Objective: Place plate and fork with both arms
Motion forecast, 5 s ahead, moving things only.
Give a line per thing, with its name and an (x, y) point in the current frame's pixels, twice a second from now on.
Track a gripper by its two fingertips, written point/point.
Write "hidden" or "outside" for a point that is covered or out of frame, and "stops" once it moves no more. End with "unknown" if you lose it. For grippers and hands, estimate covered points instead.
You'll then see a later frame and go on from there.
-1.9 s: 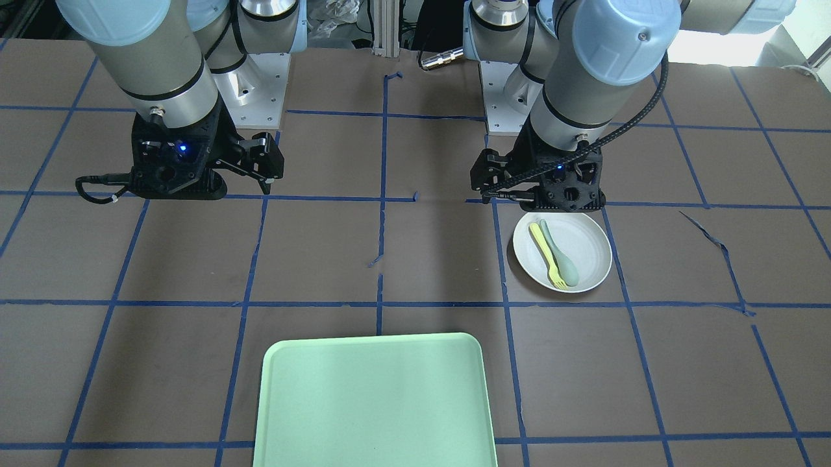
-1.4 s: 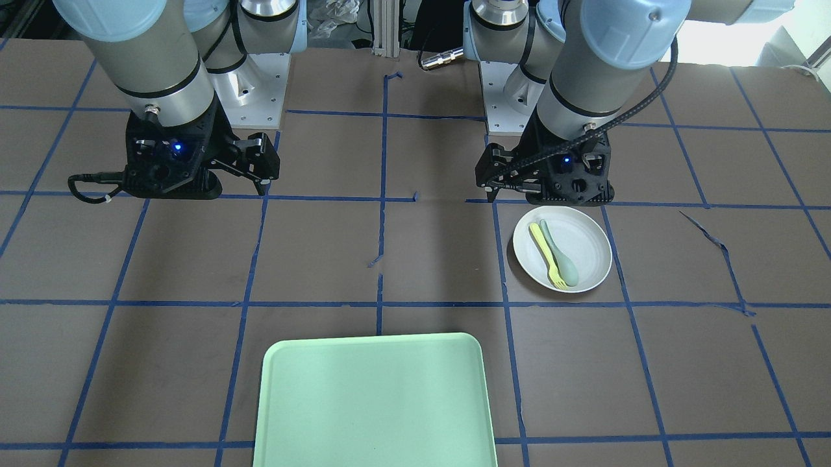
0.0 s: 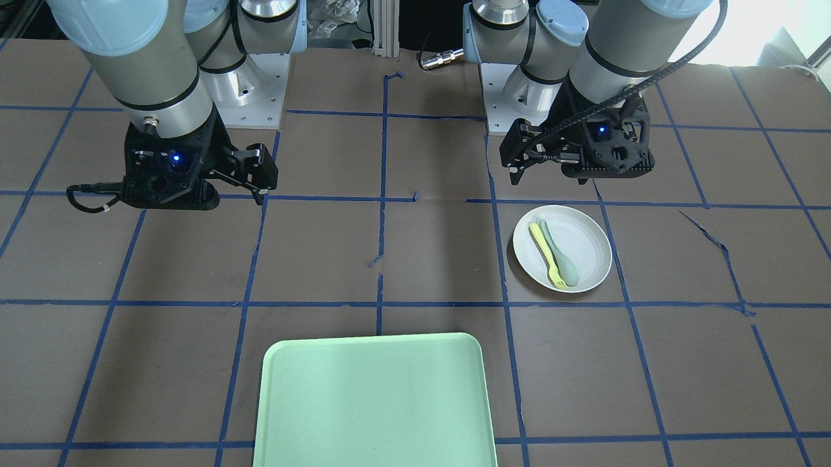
white round plate: (562, 249) (562, 249) (562, 249) (562, 249) (562, 249) (562, 249) (563, 250) (556, 265) (529, 301) (499, 335) (449, 362)
yellow plastic fork: (547, 256) (547, 256) (547, 256) (547, 256) (547, 256) (547, 256) (547, 256) (539, 271) (511, 308) (479, 343) (429, 368)
pale green spoon: (560, 254) (560, 254) (560, 254) (560, 254) (560, 254) (560, 254) (560, 255) (552, 269) (525, 303) (495, 336) (445, 362)
robot's left gripper: (577, 183)/(516, 184) (576, 191)/(518, 194) (593, 198)/(537, 203) (643, 224)/(599, 233) (632, 233)/(599, 241) (607, 232)/(583, 238) (599, 236)/(588, 238) (609, 245)/(605, 246) (612, 270)/(610, 270) (540, 329)/(538, 329) (463, 388)/(461, 388)

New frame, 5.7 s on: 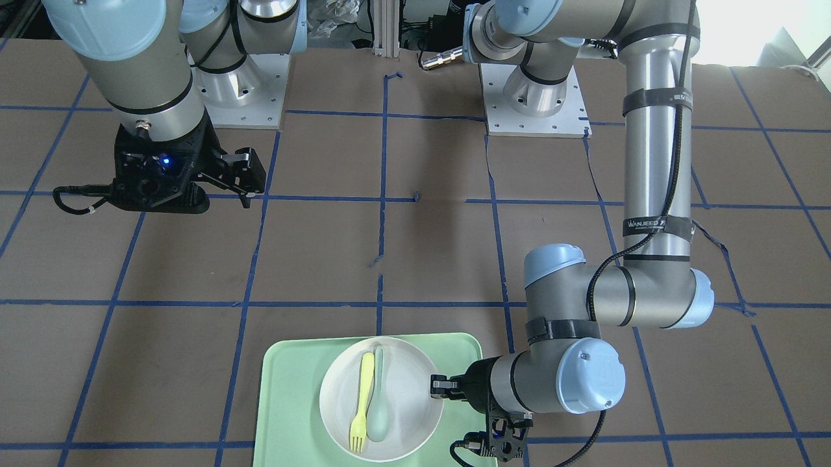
robot's left gripper: (431, 397)/(429, 396) (452, 407)/(424, 403) (563, 372)/(510, 367) (630, 339)/(577, 331) (624, 330)/(573, 322) (622, 327)/(572, 319) (624, 329)/(574, 321) stops
robot's right gripper: (246, 201)/(178, 198) (253, 234)/(186, 232) (300, 326)/(240, 323) (339, 387)/(296, 381) (350, 407)/(318, 402) (360, 404)/(329, 399) stops

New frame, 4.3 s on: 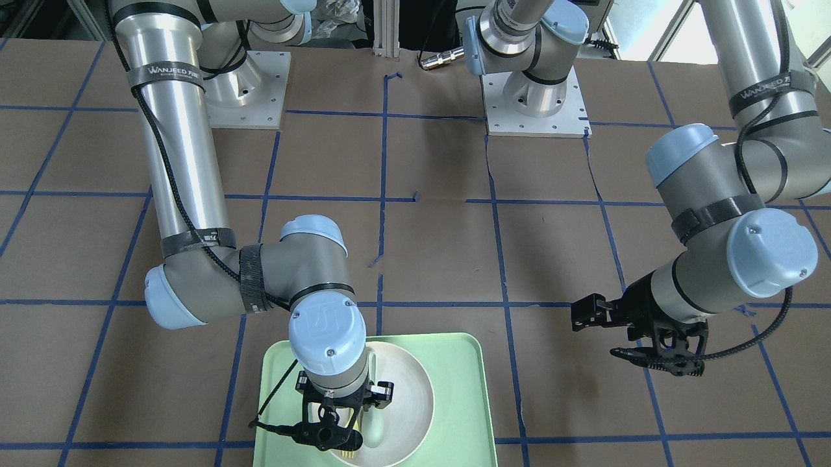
yellow plastic fork: (355, 407) (355, 407) (355, 407) (348, 407) (333, 405) (316, 408) (299, 411) (284, 414) stops
robot's left gripper: (626, 333)/(575, 325) (626, 333)/(575, 325) (623, 335)/(573, 327) (622, 337)/(572, 330) (623, 337)/(573, 330) (621, 338)/(571, 330) (618, 338)/(567, 330) (619, 337)/(567, 330) (614, 317)/(559, 311) (582, 248)/(525, 249) (583, 218)/(526, 223)
robot's right gripper: (363, 404)/(332, 399) (362, 403)/(331, 398) (361, 403)/(333, 398) (352, 401)/(344, 400) (348, 398)/(339, 397) (282, 400)/(272, 400) (286, 404)/(277, 405) (292, 403)/(269, 404) (284, 350)/(225, 354) (264, 241)/(201, 240) (262, 188)/(197, 186)

